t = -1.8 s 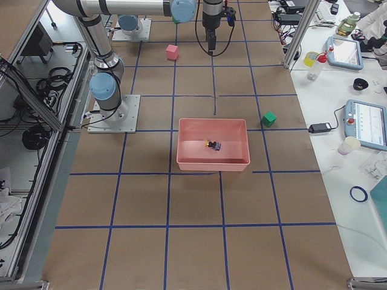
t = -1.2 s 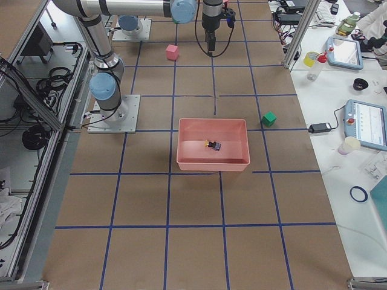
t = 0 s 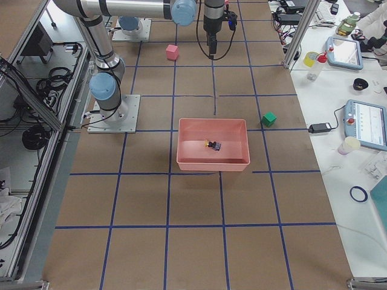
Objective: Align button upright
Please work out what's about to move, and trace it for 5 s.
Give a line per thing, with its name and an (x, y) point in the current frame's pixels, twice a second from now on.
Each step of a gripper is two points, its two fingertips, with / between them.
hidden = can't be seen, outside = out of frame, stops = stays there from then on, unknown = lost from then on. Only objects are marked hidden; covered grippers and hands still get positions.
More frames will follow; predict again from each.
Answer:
yellow-capped black push button: (213, 145) (213, 145) (213, 145) (213, 145) (213, 145) (213, 145) (213, 145) (213, 140) (219, 128) (222, 108) (224, 85)
robot's right gripper: (209, 46)/(211, 58) (214, 75)/(214, 89) (218, 106)/(218, 121) (217, 123)/(217, 138) (218, 132)/(217, 147) (215, 136)/(214, 150) (210, 141)/(209, 149) (210, 138)/(209, 143) (213, 127)/(212, 132) (227, 95)/(228, 100) (229, 64)/(231, 68)

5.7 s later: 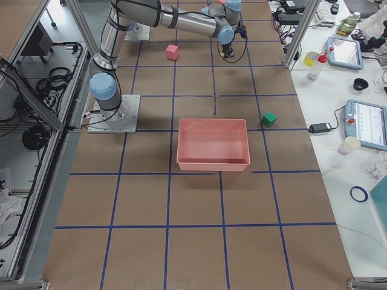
robot's left gripper: outside outside outside outside outside (212, 2)/(211, 10) (208, 17)/(208, 26) (208, 32)/(210, 40) (212, 46)/(215, 55) (218, 53)/(219, 62) (222, 56)/(223, 64)
robot's right gripper: (224, 54)/(225, 57) (223, 56)/(225, 59) (222, 58)/(224, 62) (222, 57)/(224, 62) (222, 45)/(227, 56) (223, 35)/(226, 47) (223, 41)/(226, 54) (223, 43)/(226, 56) (220, 43)/(222, 57) (215, 46)/(218, 58) (215, 47)/(217, 59)

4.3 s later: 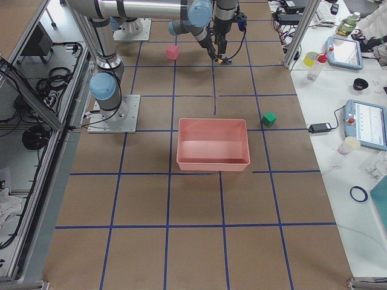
yellow-capped black push button: (225, 60) (225, 60) (225, 60) (225, 60) (225, 60) (224, 59) (221, 56) (218, 52) (215, 51) (211, 54) (211, 56)
robot's left gripper: (215, 51)/(218, 60) (220, 55)/(222, 64) (222, 56)/(224, 65) (221, 56)/(222, 64) (222, 57)/(223, 63) (223, 58)/(224, 62) (227, 50)/(228, 54) (223, 43)/(225, 46) (213, 47)/(216, 49) (209, 51)/(214, 53) (208, 55)/(214, 57)
robot's right gripper: (216, 45)/(219, 57) (215, 46)/(217, 59) (216, 48)/(218, 61) (217, 49)/(220, 61) (215, 43)/(218, 55) (208, 41)/(211, 53) (207, 41)/(210, 52) (207, 40)/(210, 52) (204, 40)/(207, 52) stops

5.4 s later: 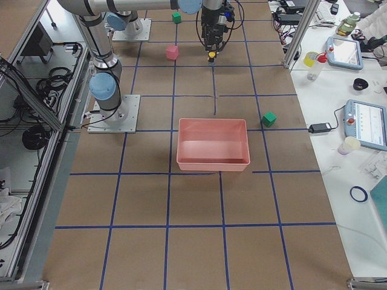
robot's left gripper: (210, 56)/(215, 57) (210, 57)/(216, 58) (211, 58)/(217, 59) (208, 54)/(221, 57) (214, 40)/(225, 42) (207, 20)/(212, 26) outside/(199, 7) outside outside outside outside

